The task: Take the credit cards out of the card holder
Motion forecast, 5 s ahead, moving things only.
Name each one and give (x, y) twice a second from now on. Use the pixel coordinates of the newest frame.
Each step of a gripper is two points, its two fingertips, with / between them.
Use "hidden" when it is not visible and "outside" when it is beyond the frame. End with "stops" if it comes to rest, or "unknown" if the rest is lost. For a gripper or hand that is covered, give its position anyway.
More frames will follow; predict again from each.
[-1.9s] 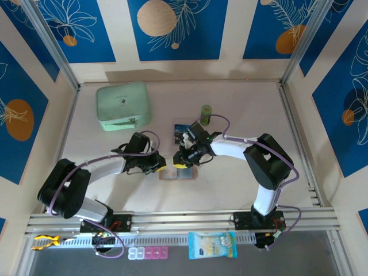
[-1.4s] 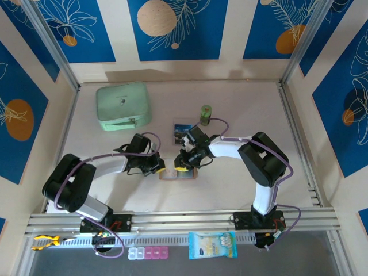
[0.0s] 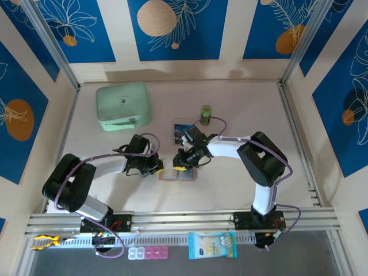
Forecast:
white patterned credit card: (170, 169) (170, 169) (171, 169) (171, 169) (171, 169) (171, 169) (172, 169) (173, 169) (177, 169) (181, 169) (185, 162)
robot's right gripper: (177, 162)/(180, 163) (177, 163)/(179, 163) (179, 163)/(182, 164) (178, 160)/(181, 161) (180, 160)/(183, 161) (181, 162)/(184, 163) (180, 164)/(183, 164) (179, 164)/(181, 165) (183, 163)/(185, 163) (189, 162)/(190, 163) (191, 157)/(192, 157)

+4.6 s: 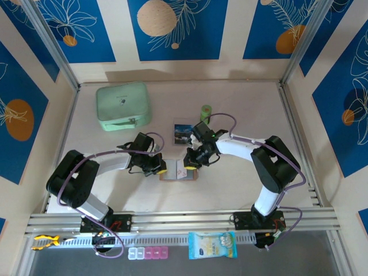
white patterned credit card: (182, 168) (186, 161) (191, 153) (194, 144) (191, 129) (187, 114) (186, 120) stops
robot's left gripper: (167, 169)/(168, 169) (167, 169)/(168, 169) (165, 166)/(166, 165) (158, 162)/(159, 162) (153, 162)/(154, 161) (150, 164)/(152, 163) (149, 164)/(150, 163) (148, 164)/(150, 163) (148, 165)/(149, 164) (148, 165)/(150, 164) (154, 163)/(155, 162)
robot's right gripper: (189, 162)/(191, 162) (192, 155)/(193, 155) (200, 148)/(201, 148) (203, 137)/(203, 136) (199, 118)/(199, 118) (196, 110)/(196, 110) (195, 116)/(196, 114) (193, 111)/(194, 108) (192, 112)/(193, 108) stops

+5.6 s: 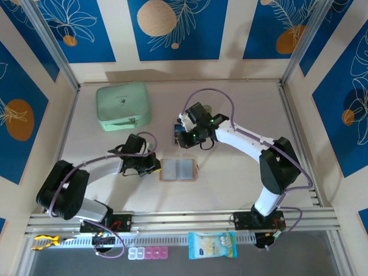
robot's right gripper: (186, 138)/(188, 137) (179, 151)/(182, 151) (172, 160)/(177, 161) (171, 164)/(176, 165) (173, 164)/(178, 165) (176, 165)/(179, 165) (169, 163)/(172, 164) (171, 166)/(175, 167) (176, 166)/(179, 167) stops

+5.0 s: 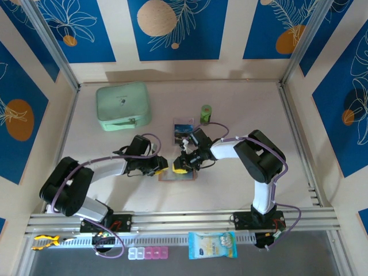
robot's left gripper: (165, 169)/(169, 166) (168, 167)/(171, 165) (170, 166)/(173, 163) (175, 163)/(179, 160) (187, 164)/(192, 161) (189, 167)/(194, 164) (189, 168)/(195, 164) (184, 157)/(189, 154) (168, 163)/(170, 162) (167, 168)/(168, 167) (167, 168)/(168, 167)
robot's right gripper: (176, 165)/(179, 166) (176, 165)/(178, 166) (177, 161)/(181, 162) (187, 152)/(191, 154) (197, 148)/(201, 150) (200, 150)/(204, 152) (200, 151)/(204, 153) (196, 155)/(200, 157) (183, 159)/(186, 159) (184, 166)/(187, 167) (185, 166)/(187, 167)

